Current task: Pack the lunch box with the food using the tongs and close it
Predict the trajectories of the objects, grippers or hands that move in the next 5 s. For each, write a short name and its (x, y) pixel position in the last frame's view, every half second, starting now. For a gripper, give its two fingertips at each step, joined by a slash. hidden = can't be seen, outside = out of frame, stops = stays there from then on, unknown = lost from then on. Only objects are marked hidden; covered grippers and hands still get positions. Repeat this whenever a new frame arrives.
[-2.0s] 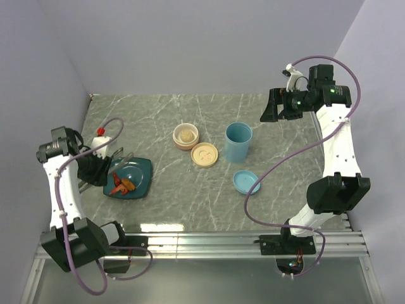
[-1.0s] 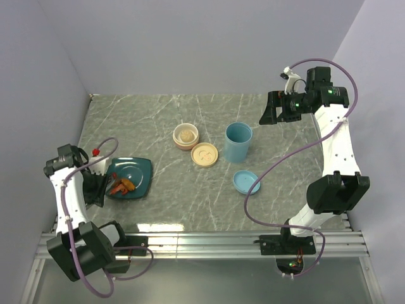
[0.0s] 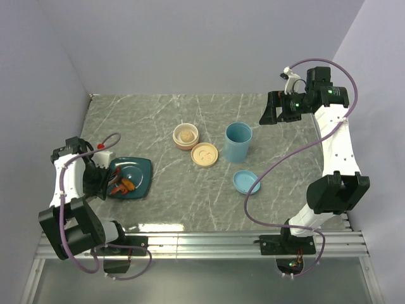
metal tongs: (103, 187) (108, 171) (130, 140) (193, 123) (203, 128) (201, 128) (161, 129) (130, 159) (114, 185) (108, 195) (108, 193)
dark red sausage piece: (116, 173) (127, 155) (158, 121) (226, 112) (234, 132) hidden hidden hidden hidden hidden hidden
robot's left gripper: (97, 197)/(105, 198) (97, 186)/(103, 187) (126, 142)/(131, 145) (189, 129)/(191, 134) (201, 135)/(204, 141) (201, 134)/(205, 142) (153, 131)/(159, 138) (114, 161)/(122, 168) (104, 192)/(113, 200) (93, 199)/(102, 209) (88, 195)/(96, 205)

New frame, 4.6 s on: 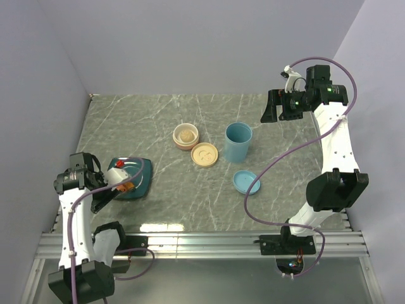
metal tongs: (107, 198) (108, 191) (109, 184) (110, 180) (108, 179) (117, 157) (171, 133) (208, 129) (209, 130) (171, 142) (123, 163)
golden fried food piece: (128, 184) (128, 180) (128, 176) (127, 173) (125, 174) (141, 150) (199, 129) (235, 130) (238, 139) stops
robot's left gripper: (91, 199)/(100, 209) (88, 195)/(96, 204) (93, 184)/(101, 192) (95, 183)/(102, 190) (96, 187)/(101, 191) (110, 163)/(114, 167) (170, 136)/(173, 141) (207, 133)/(209, 138) (206, 133)/(211, 142) (161, 139)/(167, 146) (112, 173)/(120, 179)

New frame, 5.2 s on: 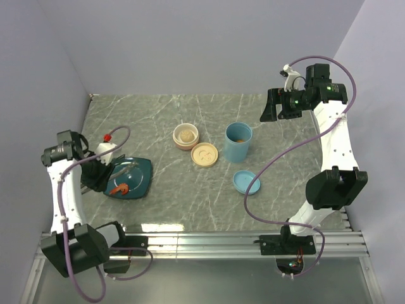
metal tongs: (106, 175) (103, 182) (100, 190) (97, 194) (94, 193) (95, 193) (95, 188) (114, 160) (163, 121) (201, 124) (208, 129)
orange shrimp: (120, 189) (120, 189) (120, 189) (120, 189) (120, 188) (120, 187) (121, 179) (146, 150) (198, 111) (236, 118) (243, 129)
robot's left gripper: (97, 183)/(106, 189) (84, 201)/(92, 208) (87, 205)/(94, 211) (86, 206)/(93, 211) (81, 204)/(88, 209) (83, 206)/(87, 209) (83, 199)/(87, 202) (101, 170)/(105, 174) (159, 127)/(162, 131) (200, 131)/(202, 135) (204, 137)/(206, 141)
robot's right gripper: (261, 120)/(278, 117) (261, 120)/(278, 118) (261, 120)/(277, 118) (261, 120)/(277, 118) (261, 120)/(277, 118) (260, 120)/(277, 118) (260, 120)/(277, 118) (260, 121)/(277, 119) (265, 112)/(282, 110) stops

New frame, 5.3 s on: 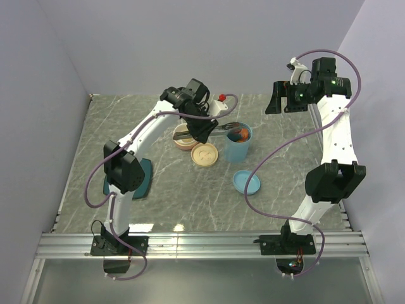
metal tongs: (209, 131) (193, 126) (138, 132) (127, 158) (129, 165) stops
robot's left gripper: (203, 137)/(206, 143) (197, 131)/(201, 138) (125, 141)/(133, 142) (123, 167)/(132, 168) (123, 173)/(134, 174) (121, 173)/(137, 174) (119, 173)/(138, 176) (114, 140)/(134, 144) (126, 132)/(142, 135) stops
robot's right gripper: (266, 112)/(284, 111) (266, 112)/(284, 111) (265, 115)/(283, 113) (265, 116)/(282, 115) (265, 117)/(282, 116) (266, 123)/(283, 120) (267, 124)/(283, 119) (235, 141)/(246, 128) (209, 157)/(212, 149) (203, 168)/(204, 163) (204, 170)/(204, 168)

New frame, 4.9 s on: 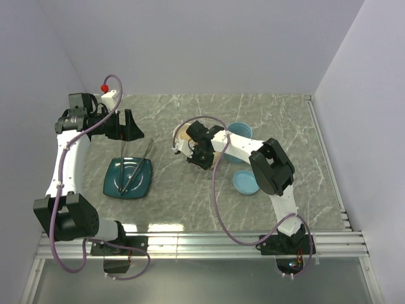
round beige lid: (206, 156) (204, 160) (188, 120) (190, 101) (184, 113) (181, 119) (181, 121) (185, 105) (190, 89) (188, 90) (187, 92)
robot's left gripper: (128, 132)/(144, 135) (128, 130)/(144, 133) (137, 112)/(147, 118) (154, 102)/(163, 114) (171, 113)/(177, 140) (169, 110)/(177, 139) (173, 113)/(180, 139) (174, 125)/(178, 142) (164, 96)/(173, 115) (168, 83)/(177, 97) (177, 89)/(181, 99)
robot's right gripper: (204, 170)/(205, 168) (203, 172)/(203, 172) (190, 113)/(190, 113) (196, 97)/(196, 97) (190, 116)/(190, 116) (188, 126)/(188, 126) (188, 127)/(188, 127) (194, 110)/(194, 110) (195, 92)/(195, 92) (193, 95)/(193, 95) (193, 96)/(193, 96)

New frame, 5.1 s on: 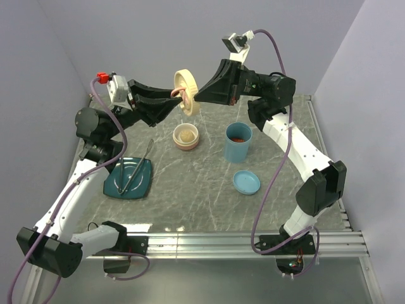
round beige lid: (187, 92) (188, 90) (188, 92) (184, 113) (186, 133) (185, 133) (186, 133) (186, 135) (187, 138) stops
robot's left gripper: (178, 91)/(181, 97) (182, 90)/(182, 90) (184, 85)/(184, 85) (185, 114)/(186, 114) (185, 133)/(185, 133) (185, 129)/(186, 129) (186, 131)/(186, 131) (186, 133)/(187, 133) (188, 136)/(188, 137) stops
robot's right gripper: (193, 97)/(193, 97) (196, 95)/(188, 91) (227, 82)/(231, 83) (236, 100)/(247, 97) (238, 102)/(250, 99) (239, 102)/(250, 99) (239, 103)/(250, 100) (239, 104)/(251, 102) (239, 106)/(250, 104) stops

